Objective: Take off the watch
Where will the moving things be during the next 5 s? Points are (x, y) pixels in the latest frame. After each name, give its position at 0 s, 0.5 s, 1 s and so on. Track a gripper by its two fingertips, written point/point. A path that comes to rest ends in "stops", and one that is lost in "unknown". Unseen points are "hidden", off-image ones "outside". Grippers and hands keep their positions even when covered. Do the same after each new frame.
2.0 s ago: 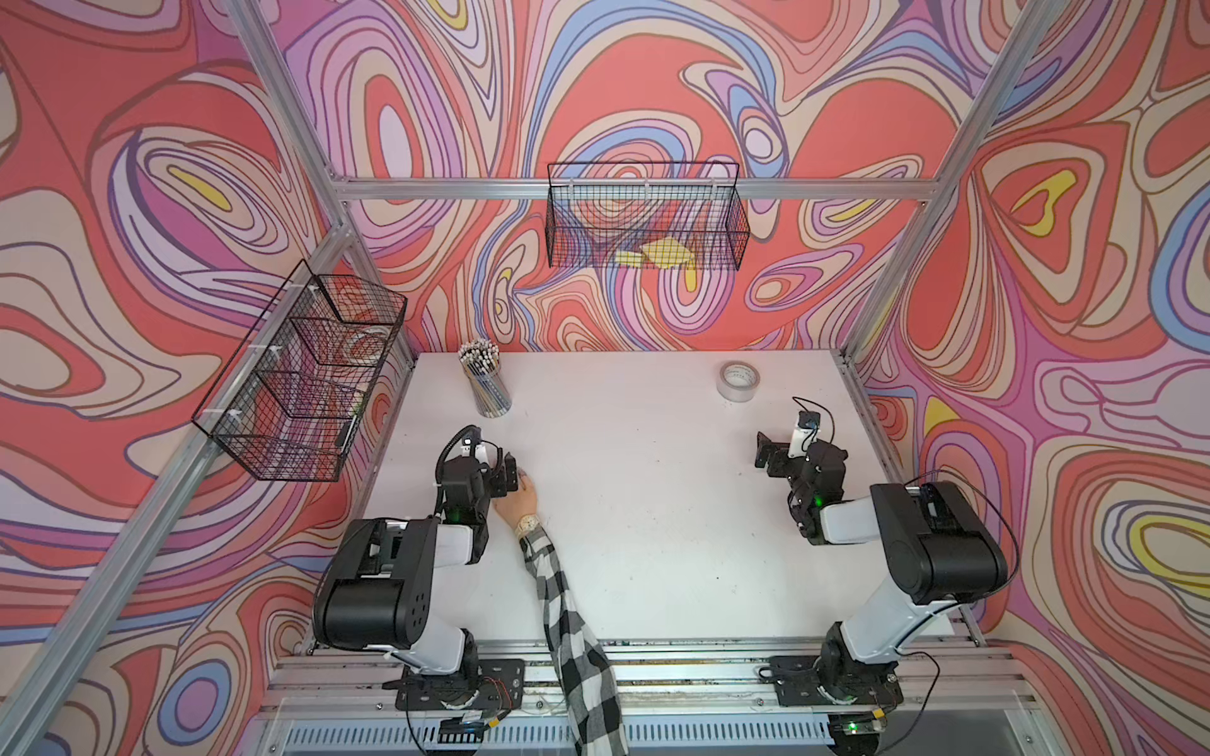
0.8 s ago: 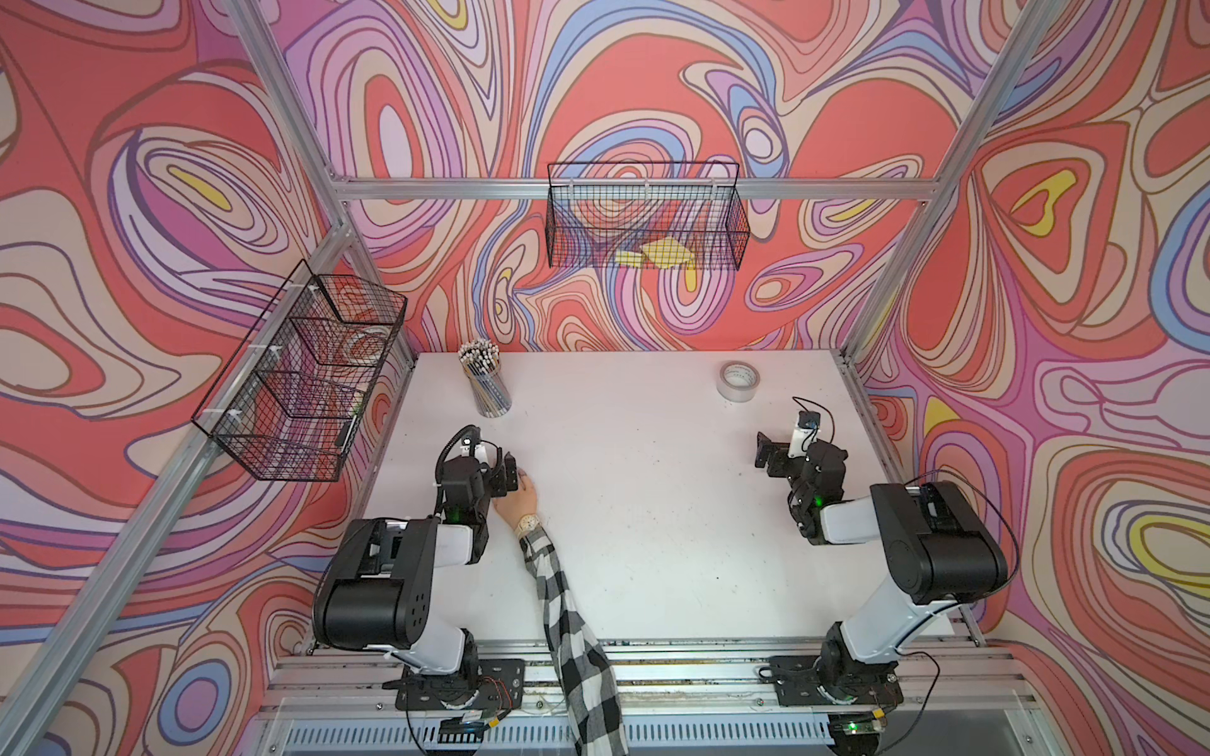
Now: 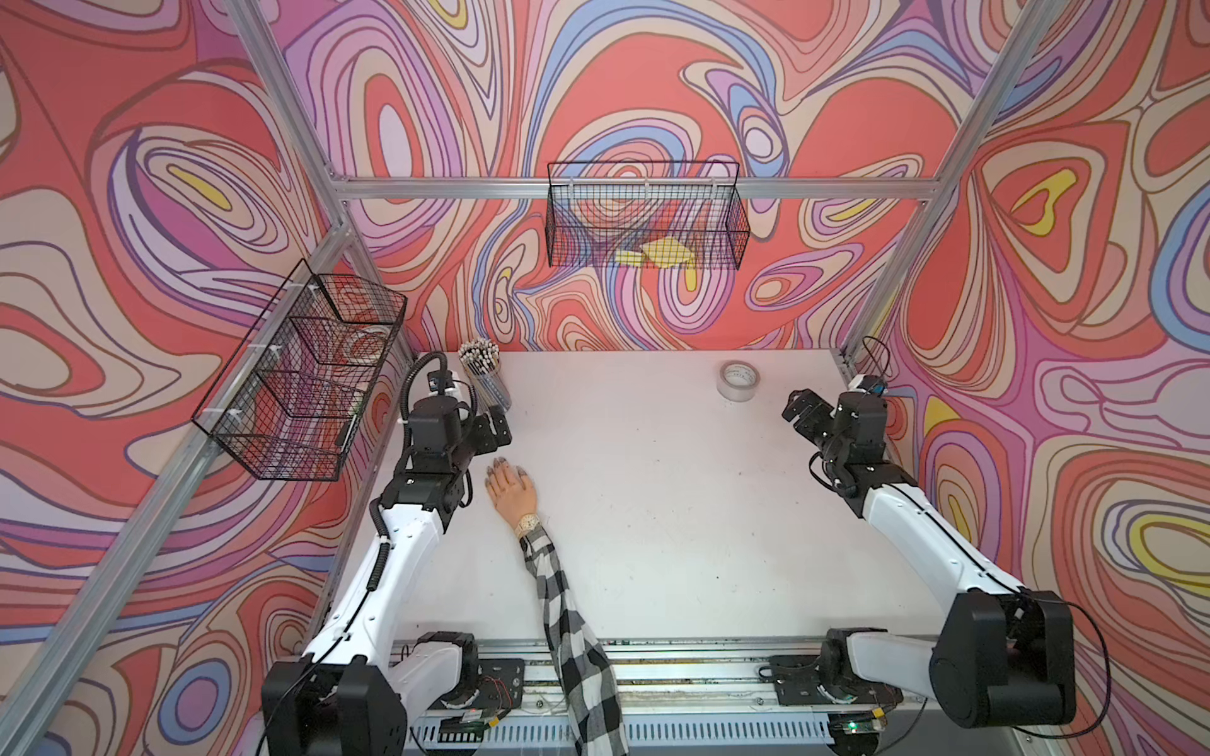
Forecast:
mannequin arm with plaid sleeve: (563, 616) (563, 616) (563, 616) (563, 616) (566, 614) (590, 610) (618, 607) (627, 609) (634, 609) (640, 609) (656, 609)
beige wristwatch: (527, 524) (527, 524) hidden hidden hidden hidden (633, 522) (641, 524) (652, 525) (662, 524) (678, 527)
robot's left gripper: (454, 421)/(502, 410) (494, 524)/(541, 507) (511, 555)/(557, 534) (520, 562)/(553, 545) (553, 552)/(567, 547) (596, 551)/(611, 548) (631, 544)/(644, 541) (640, 547)/(653, 543) (649, 547)/(662, 545) (637, 526)/(672, 521) (583, 514)/(626, 505)
robot's right gripper: (793, 395)/(829, 421) (712, 448)/(742, 463) (679, 471)/(709, 483) (674, 465)/(704, 476) (677, 460)/(710, 471) (675, 463)/(707, 473) (669, 474)/(692, 487) (657, 479)/(674, 493) (645, 488)/(655, 495) (663, 492)/(669, 495) (691, 492)/(699, 496)

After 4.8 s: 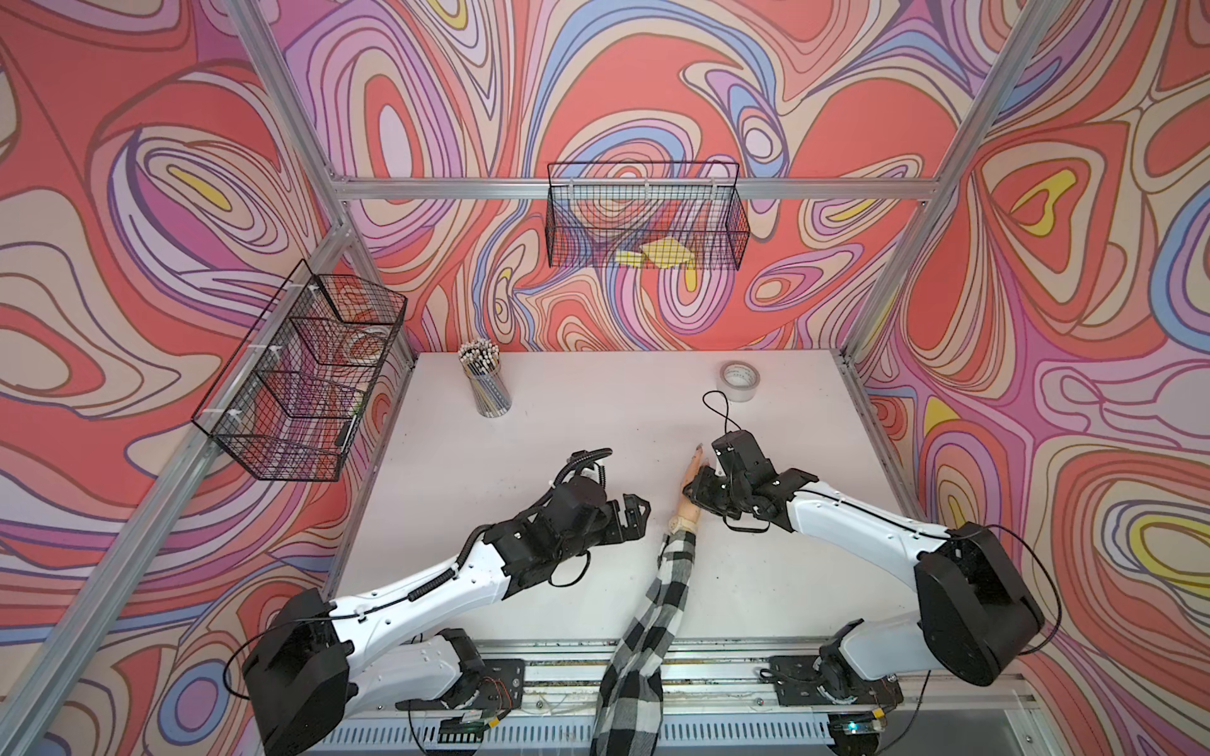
mannequin arm with plaid sleeve: (658, 609) (652, 609) (646, 610) (645, 610) (645, 610) (644, 610) (635, 610) stops
beige wristwatch: (683, 527) (669, 527) (656, 527) (654, 527) (654, 527) (652, 526) (636, 521) stops
robot's left gripper: (606, 512)/(648, 506) (553, 525)/(596, 510) (539, 537)/(582, 519) (533, 539)/(577, 521) (541, 524)/(586, 512) (551, 519)/(595, 506) (554, 522)/(597, 508) (565, 524)/(606, 510) (577, 521)/(617, 507) (580, 523)/(619, 509) (587, 525)/(620, 512)
robot's right gripper: (686, 492)/(693, 495) (682, 504)/(690, 506) (651, 494)/(671, 495) (625, 475)/(665, 481) (661, 488)/(700, 508) (646, 480)/(678, 504) (623, 459)/(651, 482) (633, 466)/(665, 485) (656, 473)/(686, 490) (636, 507)/(659, 515) (636, 510)/(656, 516)

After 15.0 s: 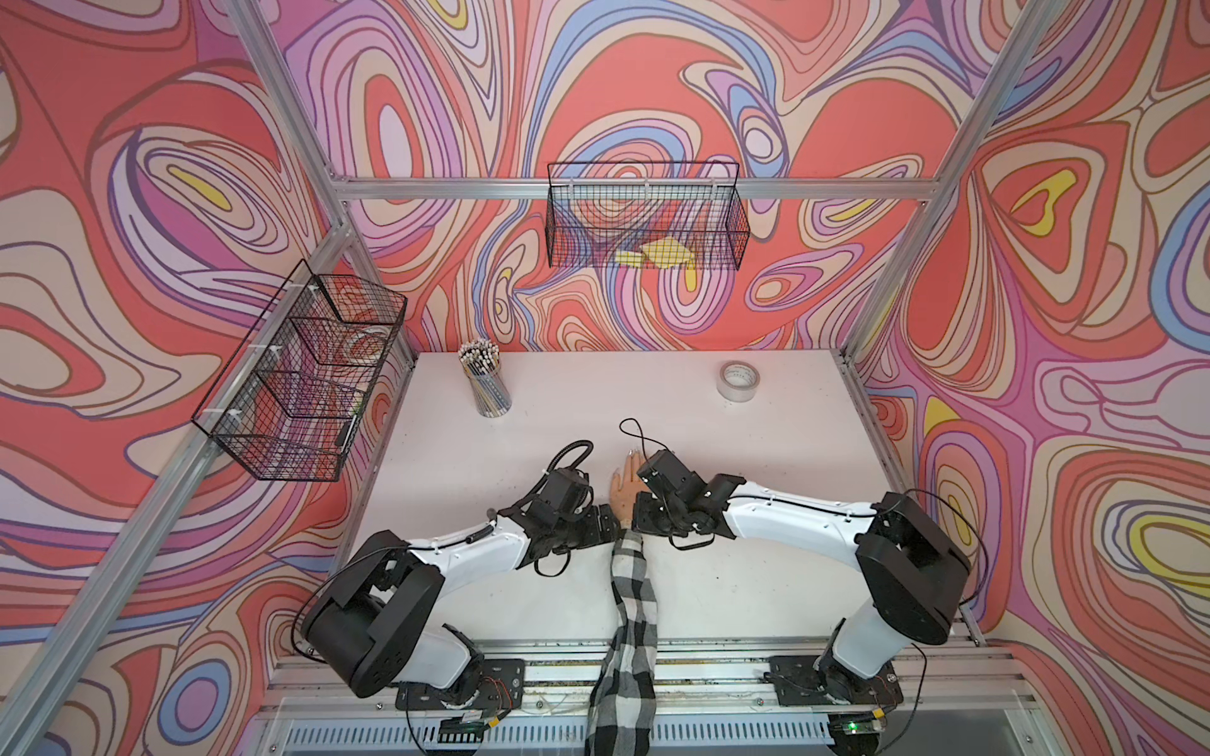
robot's right gripper: (636, 520)/(637, 520) (632, 513)/(633, 513) (644, 498)/(656, 504) (630, 508)/(649, 510) (639, 515)/(640, 515) (649, 511)/(651, 511) (645, 506)/(654, 510) (638, 498)/(661, 502) (644, 512)/(650, 512) (654, 509)/(656, 510) (646, 497)/(671, 503)

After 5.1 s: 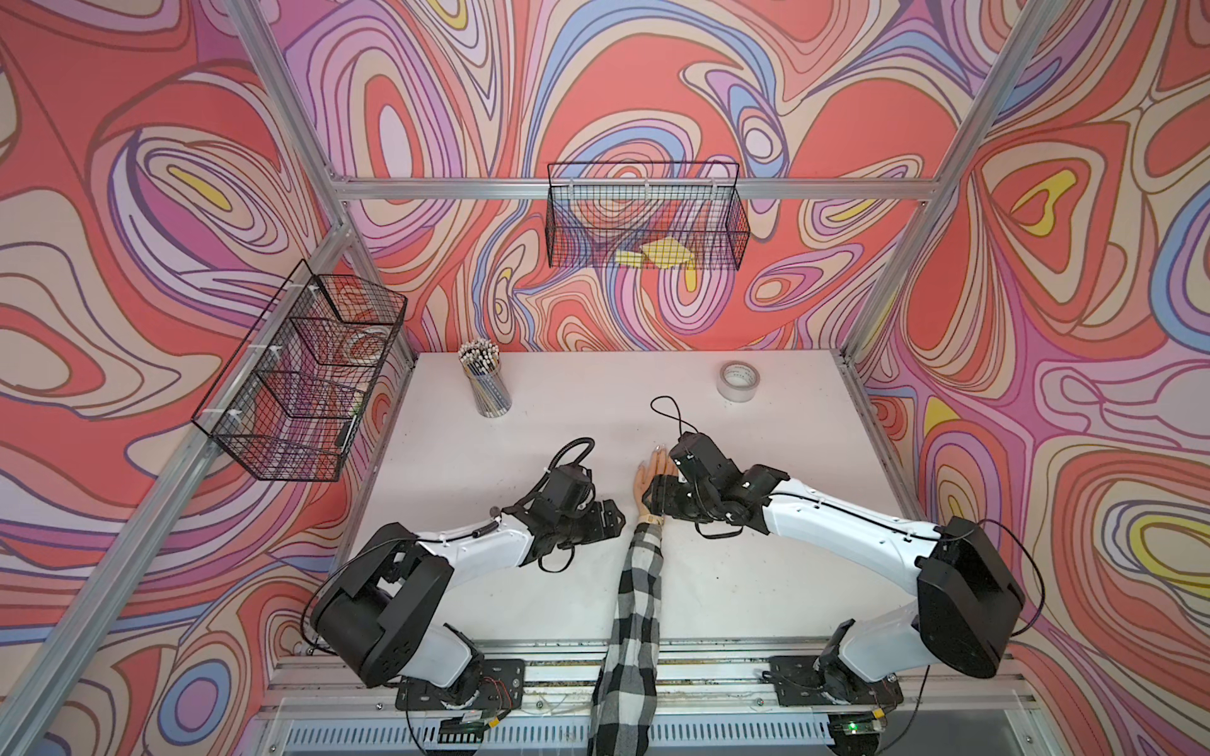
robot's right gripper: (644, 498)/(673, 504) (638, 509)/(669, 510) (662, 517)/(672, 518) (664, 515)/(669, 516) (660, 514)/(661, 515) (640, 503)/(641, 503) stops

